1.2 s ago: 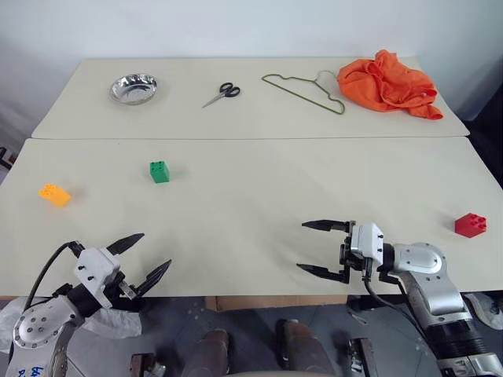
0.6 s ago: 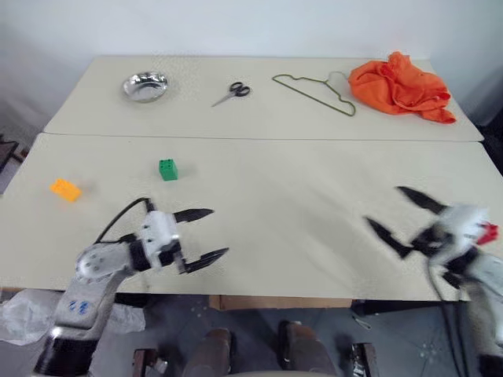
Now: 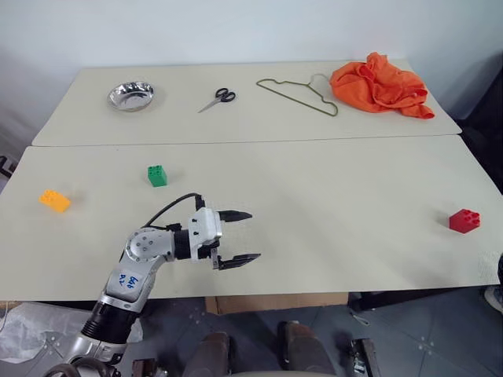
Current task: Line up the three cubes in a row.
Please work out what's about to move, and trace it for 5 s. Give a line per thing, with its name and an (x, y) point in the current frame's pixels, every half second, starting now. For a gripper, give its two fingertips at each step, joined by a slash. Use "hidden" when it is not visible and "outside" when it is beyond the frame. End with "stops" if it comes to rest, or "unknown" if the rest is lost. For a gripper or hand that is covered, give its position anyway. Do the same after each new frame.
red block: (464, 221) (471, 226) (456, 217) (349, 203) (308, 216) (284, 224) stops
green block: (157, 176) (162, 174) (159, 175) (152, 177) (156, 174) (159, 172) (161, 172) (161, 172) (163, 171) (189, 191) (215, 210)
left gripper: (252, 216)/(261, 254) (247, 206)/(261, 241) (245, 211)/(257, 248) (230, 208)/(244, 243) (216, 216)/(232, 250) (164, 223)/(191, 248) (98, 230)/(138, 238) (109, 215)/(147, 214) (144, 173)/(173, 167) (179, 188)/(196, 191) (213, 202)/(219, 215)
right gripper: outside (497, 206)/(477, 205) (462, 209)/(444, 212) (347, 198)/(334, 211) (300, 210)/(298, 230) (280, 208)/(282, 238) (307, 191)/(304, 231) (328, 192)/(319, 230) (323, 196)/(315, 233) (331, 199)/(321, 237) (339, 202)/(326, 241)

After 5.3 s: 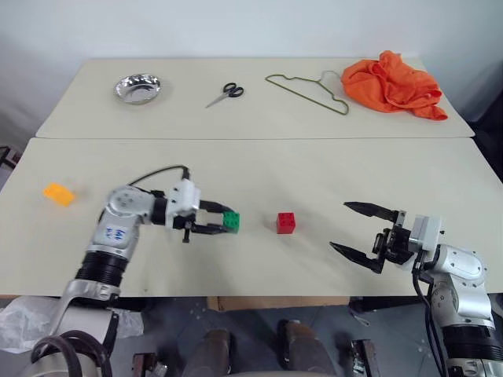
green block: (231, 221) (238, 223) (236, 224) (240, 223) (245, 222) (242, 223) stops
yellow block: (59, 194) (57, 195) (50, 199) (57, 194) (66, 188) (59, 192) (52, 196) (58, 189) (113, 175) (193, 219) (191, 220)
left gripper: (234, 211)/(233, 229) (241, 211)/(241, 231) (182, 196)/(194, 227) (85, 209)/(118, 219) (11, 249)/(53, 230) (23, 207)/(55, 191) (44, 198)/(62, 185) (51, 193)/(65, 185) (105, 174)/(123, 181) (191, 209)/(195, 228) (193, 209)/(195, 238)
right gripper: (343, 203)/(329, 243) (345, 209)/(330, 248) (328, 198)/(315, 239) (299, 199)/(293, 245) (281, 207)/(283, 256) (283, 201)/(282, 249) (284, 196)/(281, 243) (284, 198)/(281, 245) (303, 204)/(296, 248) (328, 209)/(317, 251) (327, 215)/(320, 258)

